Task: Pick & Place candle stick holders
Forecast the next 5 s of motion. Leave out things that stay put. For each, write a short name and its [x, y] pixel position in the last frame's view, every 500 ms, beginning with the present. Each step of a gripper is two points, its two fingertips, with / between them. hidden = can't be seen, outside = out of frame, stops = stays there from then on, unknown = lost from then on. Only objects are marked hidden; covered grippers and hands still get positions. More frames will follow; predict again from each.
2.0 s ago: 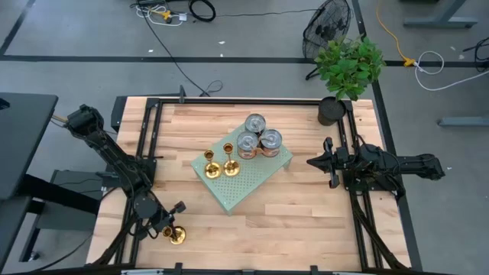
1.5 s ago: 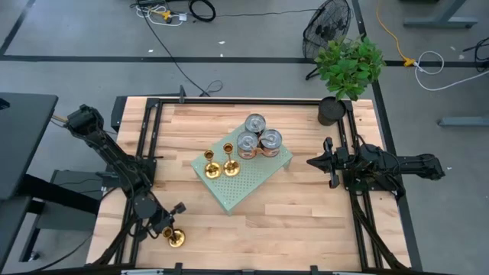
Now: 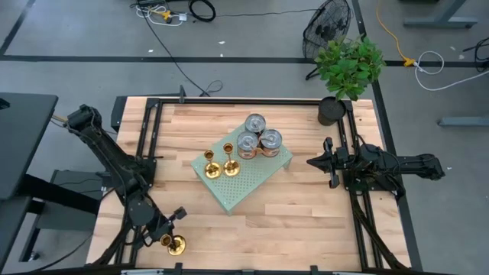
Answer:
gold candlestick holder: [173, 244] [176, 242] [186, 244] [199, 244] [205, 237] [220, 217] [228, 196] [228, 192] stops
robot's left gripper: [175, 248]/[174, 249] [178, 246]/[177, 247] [189, 248]/[188, 249] [201, 248]/[200, 249] [209, 241]/[208, 242] [225, 217]/[224, 218] [235, 193]/[234, 194] [234, 189]/[234, 190] [235, 189]/[234, 191] [235, 188]/[234, 192] [235, 186]/[233, 196]

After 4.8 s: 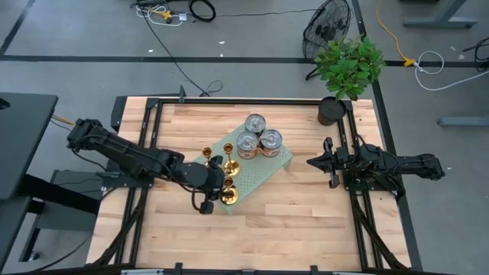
robot's left gripper: [235, 188]/[234, 195] [232, 188]/[230, 199] [226, 187]/[224, 197] [221, 187]/[219, 197] [212, 191]/[209, 201] [204, 207]/[200, 217] [214, 228]/[209, 238] [223, 242]/[221, 246] [240, 227]/[240, 227] [244, 224]/[244, 224] [230, 235]/[230, 235]

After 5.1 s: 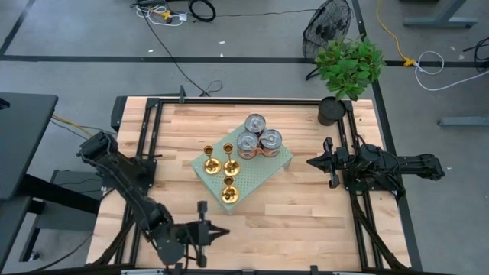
gold candlestick holder: [230, 190] [230, 190] [230, 190] [230, 190] [230, 190] [230, 190] [230, 190] [230, 188] [228, 185] [227, 182] [223, 179]
robot's left gripper: [230, 231]/[230, 231] [238, 207]/[238, 207] [240, 198]/[240, 198] [238, 201]/[238, 201] [238, 201]/[238, 201] [237, 195]/[237, 195] [238, 189]/[238, 189] [236, 187]/[236, 187] [234, 184]/[234, 184] [231, 180]/[231, 180] [229, 178]/[229, 178]

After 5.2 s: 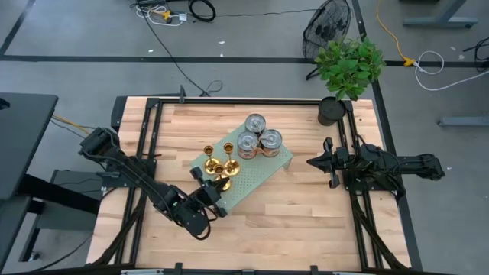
robot's left gripper: [229, 177]/[229, 177] [230, 176]/[230, 176] [236, 195]/[236, 196] [219, 211]/[219, 211] [213, 207]/[213, 207] [205, 218]/[205, 218] [201, 207]/[201, 207] [193, 207]/[193, 207] [183, 214]/[183, 214] [194, 209]/[194, 210] [202, 185]/[202, 185]

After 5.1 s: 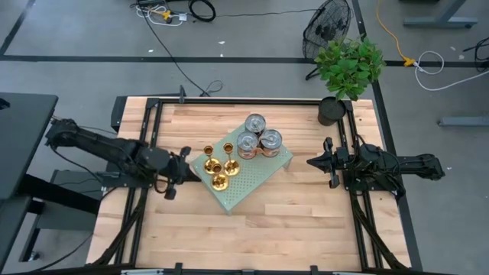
robot's left gripper: [201, 181]/[201, 182] [196, 169]/[196, 169] [192, 163]/[192, 163] [192, 159]/[192, 159] [190, 154]/[190, 154] [189, 153]/[189, 153] [188, 158]/[188, 158] [192, 164]/[192, 164] stops

